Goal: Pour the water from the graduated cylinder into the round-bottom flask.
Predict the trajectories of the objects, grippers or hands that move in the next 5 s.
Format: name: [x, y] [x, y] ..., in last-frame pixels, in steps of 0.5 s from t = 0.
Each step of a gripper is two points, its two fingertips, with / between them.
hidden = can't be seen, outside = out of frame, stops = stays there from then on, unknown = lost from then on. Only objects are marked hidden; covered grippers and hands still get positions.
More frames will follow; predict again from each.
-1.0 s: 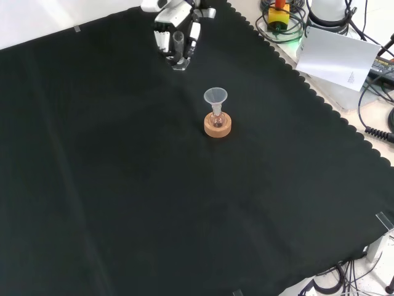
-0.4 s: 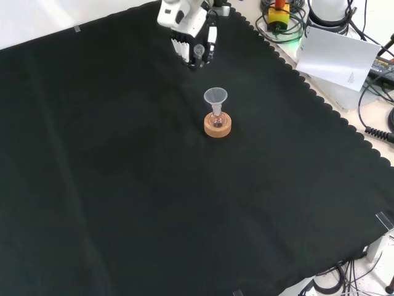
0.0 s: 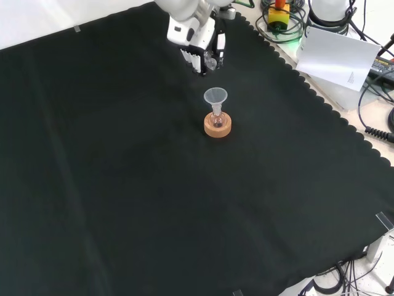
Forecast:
clear graduated cylinder: [205, 57] [208, 62] [207, 66] [207, 67] [207, 68] stops
robot gripper: [202, 74]/[217, 67] [205, 78]/[220, 69] [202, 82]/[218, 72] [201, 82]/[218, 71] [201, 81]/[218, 71] [202, 81]/[218, 70] [202, 80]/[218, 69] [202, 79]/[218, 68] stops

